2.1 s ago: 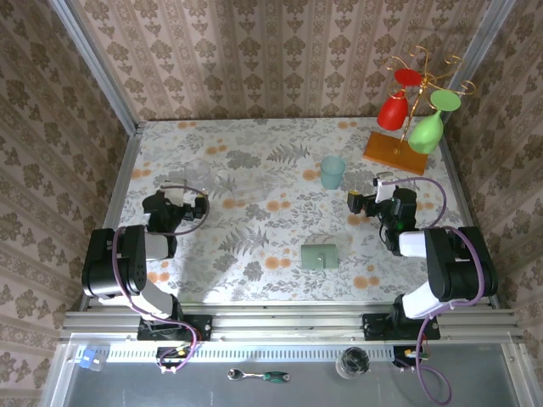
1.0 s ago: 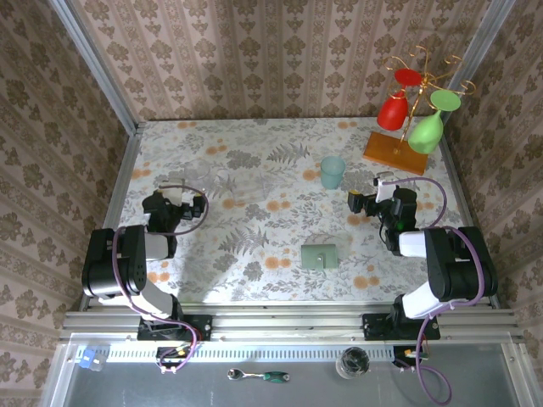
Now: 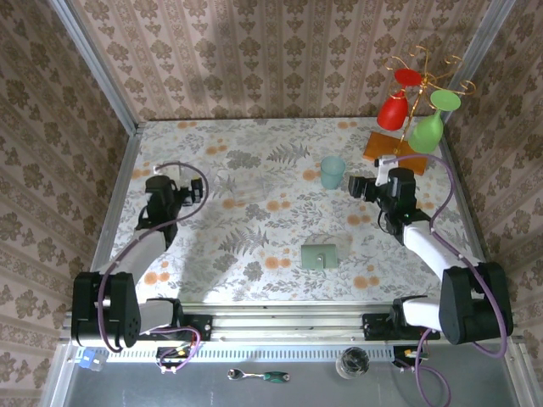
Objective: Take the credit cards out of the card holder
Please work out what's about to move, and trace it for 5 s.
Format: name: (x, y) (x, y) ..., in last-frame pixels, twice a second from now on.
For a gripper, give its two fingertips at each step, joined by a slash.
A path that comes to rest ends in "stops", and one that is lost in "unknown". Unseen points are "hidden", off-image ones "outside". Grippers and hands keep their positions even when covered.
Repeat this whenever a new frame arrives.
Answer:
clear plastic tray: (249, 187) (249, 187) (249, 187) (249, 187) (249, 187) (250, 187) (258, 185) (275, 180) stops
robot's left gripper: (163, 180)/(194, 179) (166, 175)/(195, 171) (146, 176)/(174, 167) (150, 184)/(177, 174) (153, 185)/(178, 174) (156, 186)/(181, 175) stops
robot's right gripper: (354, 176)/(380, 175) (309, 166)/(330, 163) (277, 174)/(290, 172) (267, 182)/(275, 182) (260, 183)/(266, 183) (263, 184)/(266, 184) (272, 180)/(272, 180) (291, 172)/(291, 172) (292, 171)/(292, 171) (291, 172)/(293, 172) (294, 170)/(299, 170)

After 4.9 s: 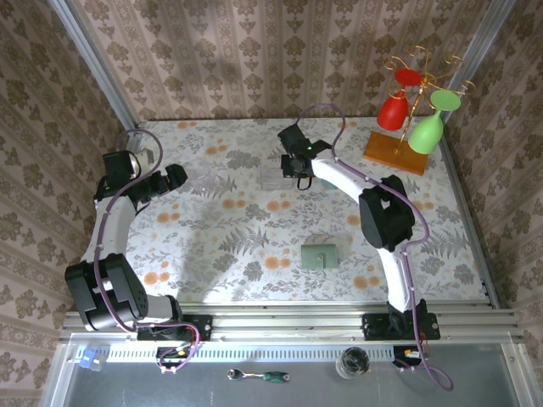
green card holder: (319, 256) (319, 256) (319, 256) (319, 256) (314, 250) (303, 239) (295, 239) (295, 239) (291, 235) (278, 224) (272, 219)
robot's left gripper: (160, 187)/(183, 175) (161, 187)/(184, 175) (161, 187)/(184, 175) (161, 187)/(184, 175) (161, 187)/(184, 175) (159, 187)/(182, 174) (161, 186)/(183, 173) (161, 186)/(183, 173) (161, 186)/(183, 173) (186, 197)/(208, 185) (213, 209)/(233, 198)
robot's right gripper: (292, 169)/(296, 169) (304, 203)/(312, 204) (304, 261)/(322, 263) (298, 271)/(326, 277) (299, 249)/(328, 258) (288, 229)/(315, 235) (282, 235)/(310, 236) (282, 238)/(309, 239) (280, 233)/(301, 233) (266, 220)/(286, 220) (260, 219)/(283, 218)

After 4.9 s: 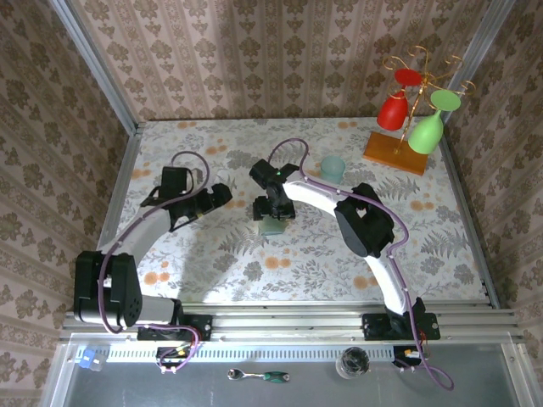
robot's left gripper: (208, 207)/(229, 195) (228, 210)/(243, 199) (236, 209)/(243, 203) (244, 211)/(247, 208) (248, 211)/(250, 209) (258, 210)/(259, 209) (266, 214)/(266, 214) stops
robot's right gripper: (261, 219)/(282, 218) (264, 215)/(286, 215) (269, 214)/(282, 213) (270, 215)/(280, 214) (271, 217)/(280, 216) (274, 217)/(277, 216) (275, 216)/(275, 216) (276, 215)/(276, 215) (279, 214)/(279, 214) (293, 212)/(293, 212) (294, 215)/(298, 214)

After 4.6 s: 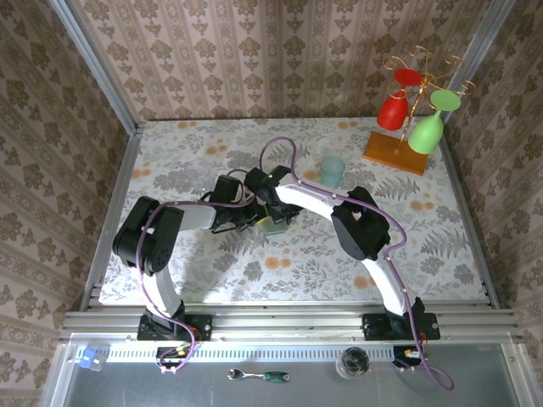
green card holder: (272, 219) (272, 218) (271, 218) (269, 218) (268, 218) (269, 218) (272, 218) (277, 216) (269, 216) (260, 220) (265, 221)
robot's left gripper: (266, 217)/(266, 217) (266, 217)/(268, 215) (266, 214)/(270, 212) (266, 213)/(270, 210) (261, 209)/(265, 206) (260, 210)/(264, 207) (256, 209)/(260, 205) (247, 207)/(250, 203) (241, 207)/(245, 204) (244, 210)/(247, 208) (247, 218)/(248, 218)
robot's right gripper: (293, 213)/(293, 213) (294, 217)/(299, 216) (290, 220)/(296, 220) (287, 219)/(293, 220) (283, 218)/(287, 218) (282, 219)/(285, 220) (285, 219)/(286, 219) (293, 212)/(293, 212) (274, 207)/(274, 207) (279, 209)/(280, 209) (296, 216)/(297, 216)

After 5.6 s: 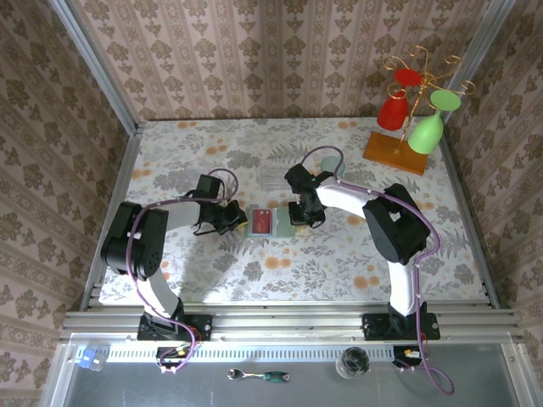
robot's left gripper: (246, 222)/(246, 222) (245, 215)/(245, 215) (253, 213)/(253, 213) (252, 220)/(253, 220) (252, 220)/(252, 220) (252, 220)/(252, 220) (253, 217)/(254, 216) (253, 216)/(254, 216) (251, 218)/(252, 218) stops
robot's right gripper: (300, 223)/(301, 223) (298, 223)/(305, 222) (300, 219)/(312, 218) (304, 218)/(320, 216) (307, 222)/(323, 218) (308, 221)/(323, 218) (305, 213)/(320, 211) (282, 206)/(292, 207) (270, 213)/(275, 215) (264, 214)/(269, 216) (264, 217)/(269, 219)

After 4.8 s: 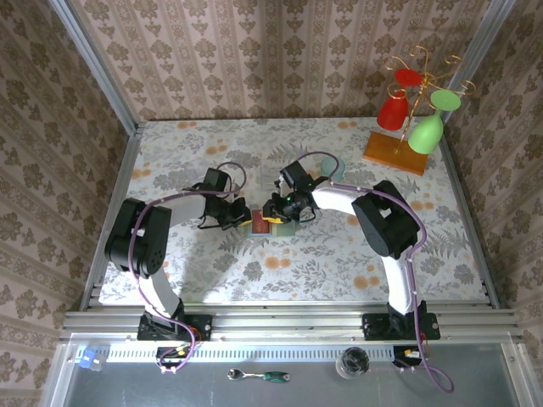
red credit card: (260, 221) (260, 221) (263, 221) (264, 221) (265, 221) (265, 221) (265, 221) (264, 221) (263, 221) (267, 222) (272, 222)
robot's right gripper: (264, 217)/(269, 219) (264, 217)/(268, 218) (264, 217)/(269, 219) (266, 216)/(271, 218) (270, 217)/(276, 218) (272, 218)/(278, 220) (272, 218)/(277, 220) (269, 218)/(273, 220) (271, 219)/(272, 220) (278, 219)/(279, 219) (283, 218)/(283, 218)

